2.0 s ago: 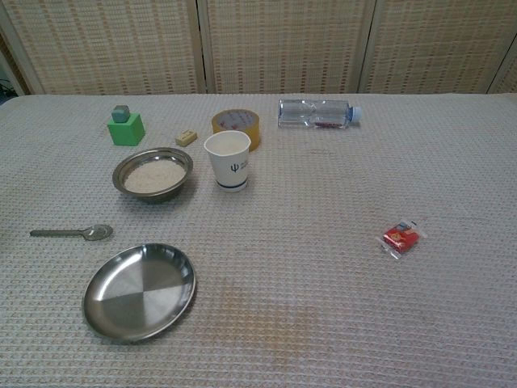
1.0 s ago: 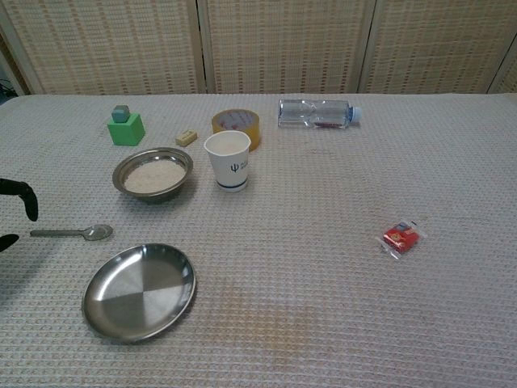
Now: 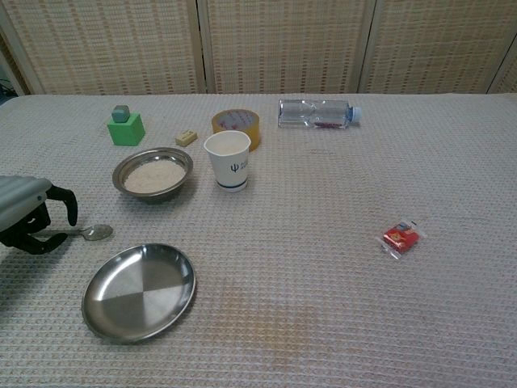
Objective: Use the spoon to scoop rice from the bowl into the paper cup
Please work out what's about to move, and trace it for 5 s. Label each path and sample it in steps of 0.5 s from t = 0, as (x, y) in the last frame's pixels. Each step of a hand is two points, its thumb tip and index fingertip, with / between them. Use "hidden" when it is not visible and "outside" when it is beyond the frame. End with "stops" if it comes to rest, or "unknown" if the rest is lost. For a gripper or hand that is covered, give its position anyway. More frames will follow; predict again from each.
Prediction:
metal spoon: (74, 233) (74, 233) (71, 232) (65, 222) (67, 193) (102, 161) (110, 150) (126, 154) (131, 162) (133, 166) (132, 169)
left robot hand: (67, 235)/(73, 226) (65, 236)/(70, 228) (61, 235)/(62, 229) (54, 227)/(56, 219) (57, 197)/(58, 190) (86, 162)/(88, 155) (94, 150)/(100, 142) (112, 153)/(118, 146) (118, 160)/(125, 152) (119, 164)/(125, 156) (115, 167)/(122, 159)

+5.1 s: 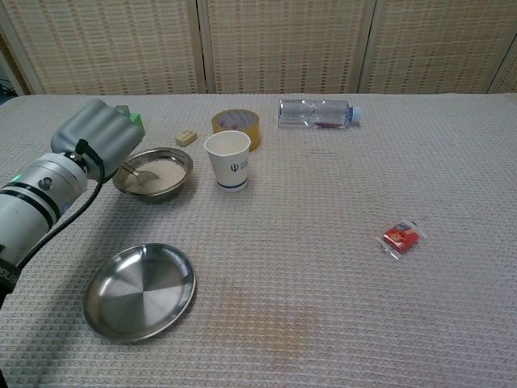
metal spoon: (132, 170) (122, 162) (116, 158) (127, 146) (167, 134) (191, 137) (197, 135) (205, 129) (212, 125) stops
left robot hand: (115, 167)/(121, 159) (104, 159)/(107, 152) (100, 157)/(102, 150) (115, 148)/(116, 142) (153, 137)/(154, 132) (180, 139)/(181, 133) (184, 136)/(186, 129) (190, 128)/(193, 121) (196, 122)/(201, 115) (201, 124)/(207, 116) (204, 124)/(211, 117)

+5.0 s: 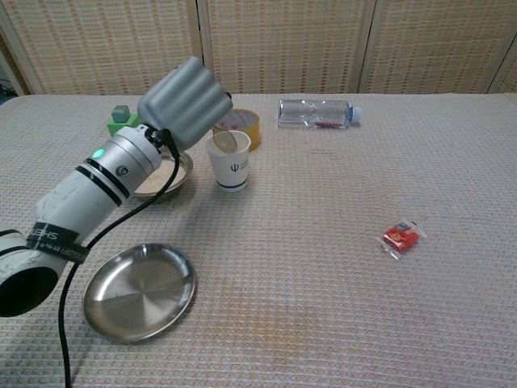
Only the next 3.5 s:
metal spoon: (215, 128) (220, 128) (212, 115) (198, 118) (167, 183) (159, 270) (152, 280) (150, 281)
left robot hand: (204, 124)/(211, 117) (210, 125)/(217, 118) (200, 112)/(206, 105) (180, 116)/(184, 108) (149, 183)/(154, 175) (140, 265)/(149, 255) (130, 273)/(155, 248) (75, 239)/(111, 179)

